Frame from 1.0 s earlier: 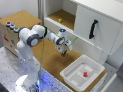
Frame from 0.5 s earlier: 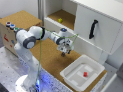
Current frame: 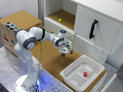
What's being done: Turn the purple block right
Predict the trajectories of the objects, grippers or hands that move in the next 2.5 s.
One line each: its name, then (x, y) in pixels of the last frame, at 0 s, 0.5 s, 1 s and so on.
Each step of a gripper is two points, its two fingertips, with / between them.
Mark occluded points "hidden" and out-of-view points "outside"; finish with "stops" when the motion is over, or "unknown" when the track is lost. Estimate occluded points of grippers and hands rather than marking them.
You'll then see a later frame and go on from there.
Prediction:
gripper: (66, 53)/(63, 49) (65, 54)/(62, 50) (65, 55)/(62, 51) (64, 54)/(63, 51) (65, 53)/(64, 51) (62, 52)/(63, 50)

